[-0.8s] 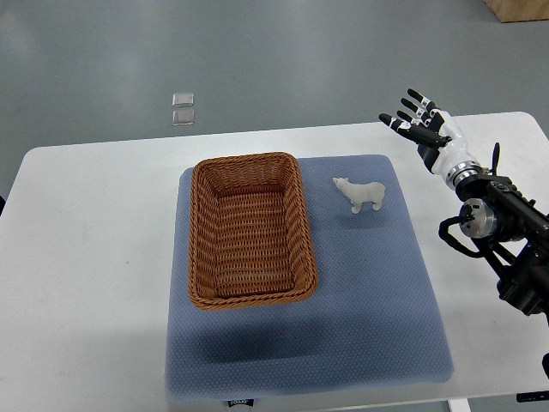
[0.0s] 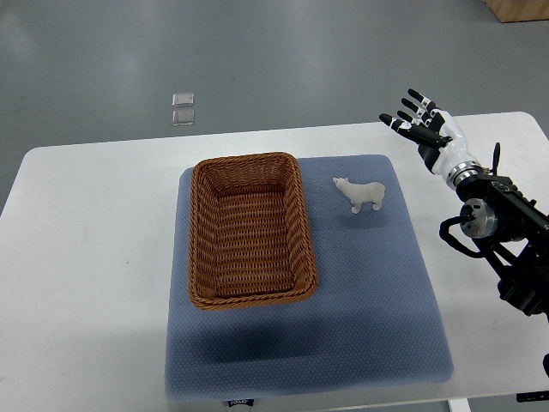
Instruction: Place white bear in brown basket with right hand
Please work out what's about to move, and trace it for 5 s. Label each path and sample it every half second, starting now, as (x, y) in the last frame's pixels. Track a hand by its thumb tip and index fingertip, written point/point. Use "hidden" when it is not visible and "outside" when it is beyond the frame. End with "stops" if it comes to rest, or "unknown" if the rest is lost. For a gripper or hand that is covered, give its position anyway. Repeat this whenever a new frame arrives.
white toy bear: (360, 194) (360, 194) (360, 194) (360, 194) (360, 194) (360, 194) (360, 194) (361, 190) (331, 168) (281, 136) (269, 200)
black and white robot hand: (382, 117)/(410, 92) (379, 109)/(406, 80) (390, 99)/(414, 65) (367, 143)/(378, 92) (375, 190)/(354, 136) (375, 206)/(348, 155) (375, 209)/(350, 173) (372, 199)/(356, 174) (342, 177)/(329, 154) (293, 146)/(279, 121) (295, 150)/(277, 98)

